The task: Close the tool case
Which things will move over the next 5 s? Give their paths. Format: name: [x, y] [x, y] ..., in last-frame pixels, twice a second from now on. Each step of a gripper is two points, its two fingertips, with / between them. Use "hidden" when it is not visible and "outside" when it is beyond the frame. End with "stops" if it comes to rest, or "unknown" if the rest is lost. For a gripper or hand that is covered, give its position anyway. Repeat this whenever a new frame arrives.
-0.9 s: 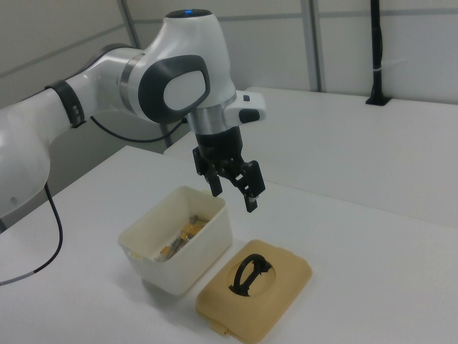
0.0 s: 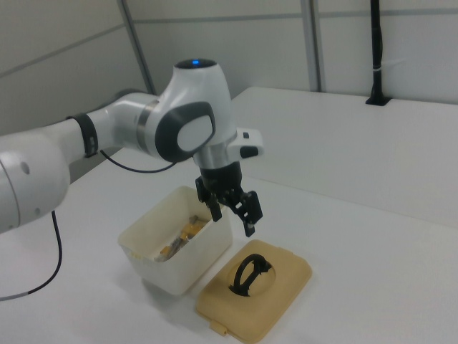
tan case lid with black handle: [254, 290] [254, 290] [254, 290] [254, 290] [255, 283] [264, 251] [246, 229] [214, 212] [196, 209] [186, 213] [176, 216]
gripper: [250, 233]/[219, 220] [262, 260]/[234, 246] [262, 267]/[236, 254] [251, 270]/[239, 264] [248, 269]/[245, 268] [259, 240]/[256, 238] [232, 196]/[229, 194] [201, 186]/[198, 184] [178, 185]/[175, 184] [162, 192]/[159, 191] [162, 197]/[159, 196]

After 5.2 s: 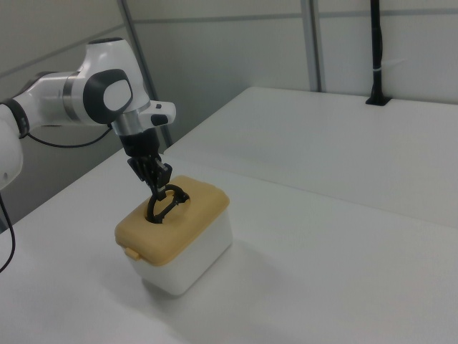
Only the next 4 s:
gripper: [162, 198]/[160, 197] [168, 199]/[165, 198] [165, 198]/[161, 197] [171, 198]/[152, 192] [165, 194]/[141, 187] [196, 200]/[171, 191] [225, 209]/[199, 198] [234, 206]/[206, 194] [235, 207]/[207, 194]

